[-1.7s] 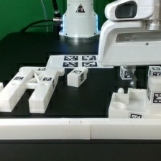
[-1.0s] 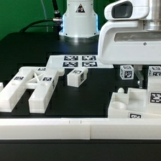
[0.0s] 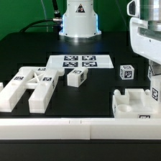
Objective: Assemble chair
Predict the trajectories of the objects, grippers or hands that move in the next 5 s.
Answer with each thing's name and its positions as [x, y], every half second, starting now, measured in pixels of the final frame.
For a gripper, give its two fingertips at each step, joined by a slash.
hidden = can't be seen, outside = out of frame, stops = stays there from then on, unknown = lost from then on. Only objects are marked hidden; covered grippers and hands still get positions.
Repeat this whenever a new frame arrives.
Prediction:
gripper: [160, 84]/outside [156, 82]/outside [150, 83]/outside [148, 84]/outside [148, 86]/outside [157, 86]/outside [156, 85]/outside [157, 85]/outside [160, 83]/outside [151, 81]/outside [146, 83]/outside

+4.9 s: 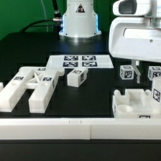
white chair seat: [140, 107] [140, 107] [139, 107] [138, 106] [138, 106] [134, 105] [126, 104] [123, 104] [122, 105] stops
white chair leg: [159, 95] [159, 95] [158, 95] [157, 95] [157, 95] [153, 94] [142, 93] [133, 94] [129, 96] stops
gripper: [146, 83]/outside [145, 85]/outside [147, 87]/outside [151, 87]/outside [155, 86]/outside [148, 84]/outside [139, 82]/[154, 86] [130, 78]/[141, 84] [130, 73]/[160, 85] [127, 70]/outside [112, 56]/[145, 60]

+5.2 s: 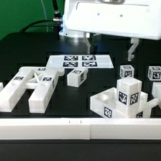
gripper: [97, 55]/[127, 60] [95, 55]/[124, 60] [78, 54]/[104, 58] [74, 56]/[99, 60] [64, 57]/[88, 61] [55, 56]/[80, 61] [52, 58]/[78, 60] [54, 57]/[80, 60] [54, 59]/[79, 63] [55, 65]/[81, 68] [54, 64]/[79, 67]

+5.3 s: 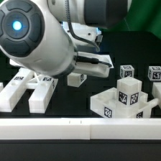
white chair leg: [77, 77] [77, 77] [77, 77] [78, 72] [79, 65] [82, 62] [89, 61] [93, 62] [99, 69] [103, 73] [108, 73]
gripper: [57, 67]/[82, 70] [62, 74]/[87, 78] [68, 77]/[79, 79] [68, 73]/[79, 75] [72, 59]/[84, 62] [72, 60]/[85, 62] [80, 52]/[96, 54] [84, 51]/[100, 52] [88, 53]/[105, 55] [96, 58]/[112, 59] [99, 57]/[115, 57]

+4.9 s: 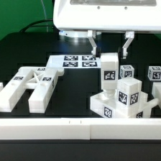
white chair leg: [109, 73] [104, 72] [101, 74] [102, 77] [104, 81] [105, 83] [105, 81] [107, 83] stops
gripper: [100, 57]/[117, 58] [95, 56]/[111, 57] [92, 58]/[108, 58] [94, 61]/[109, 62] [96, 66]/[111, 67] [99, 67]/[115, 69] [98, 65]/[114, 66] [90, 65]/[120, 67] [84, 62]/[117, 65] [82, 57]/[116, 60] [87, 62]/[121, 63]

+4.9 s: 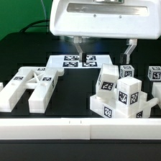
white chair leg: [129, 96] [129, 96] [129, 96] [127, 96] [124, 95] [125, 96] [125, 97] [125, 97] [128, 97] stops
white chair leg: [107, 83] [107, 83] [106, 83] [103, 83] [101, 82] [101, 81] [99, 81] stops
gripper: [86, 62]/[120, 63] [84, 67]/[119, 67] [85, 73]/[119, 74] [90, 74]/[111, 74] [91, 73]/[107, 73] [95, 72]/[110, 74] [94, 71]/[107, 75] [95, 70]/[101, 74] [99, 70]/[100, 74] [92, 68]/[108, 77] [87, 69]/[113, 76]

